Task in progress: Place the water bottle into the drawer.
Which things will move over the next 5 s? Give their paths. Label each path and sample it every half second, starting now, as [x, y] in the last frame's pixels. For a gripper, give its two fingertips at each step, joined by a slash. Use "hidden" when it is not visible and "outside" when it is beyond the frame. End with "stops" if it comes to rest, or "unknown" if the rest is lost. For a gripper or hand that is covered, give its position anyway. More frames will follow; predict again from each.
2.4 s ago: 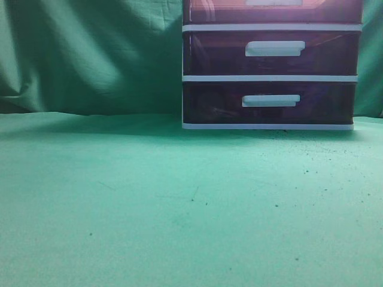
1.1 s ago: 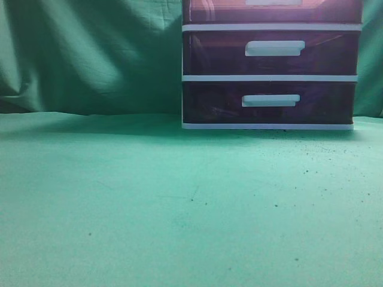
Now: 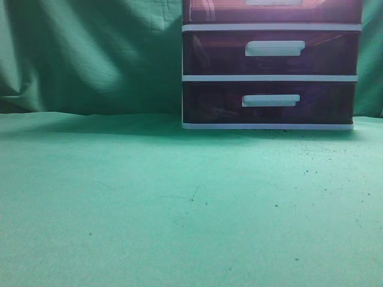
clear plastic water bottle: hidden hidden hidden hidden hidden hidden [8, 4] [8, 9] [6, 12] [4, 11] [2, 10]
right gripper: outside outside outside outside outside outside outside outside [325, 10]/[299, 0] [317, 18]/[289, 1] [339, 16]/[318, 1]

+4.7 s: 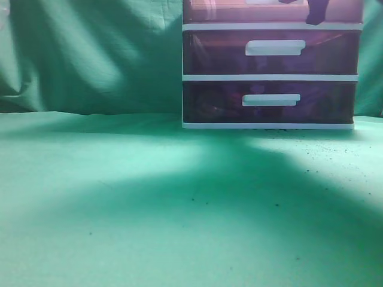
clear plastic water bottle: [2, 11] [2, 10] [3, 10] hidden hidden [195, 4] [200, 4] [272, 5] [285, 6] [276, 5] [270, 10]
translucent purple drawer: [273, 9] [280, 6] [279, 6] [279, 6] [279, 6] [279, 6] [279, 6] [279, 6] [279, 6] [278, 5] [276, 8]
right gripper: [313, 23]/[284, 2] [353, 12]/[336, 0] [376, 13]/[368, 0] [376, 13]/[368, 0] [376, 13]/[368, 0] [376, 14]/[368, 0] [374, 14]/[366, 0] [372, 14]/[364, 0] [371, 14]/[363, 0] outside [323, 16]/[300, 0]

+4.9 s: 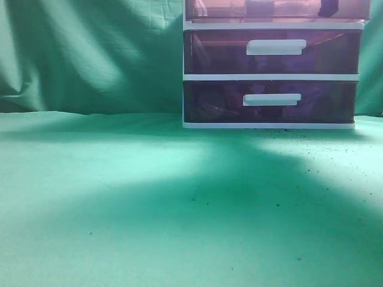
right gripper: [325, 16]/[302, 0] [315, 17]/[290, 0] outside outside outside outside outside outside outside outside outside

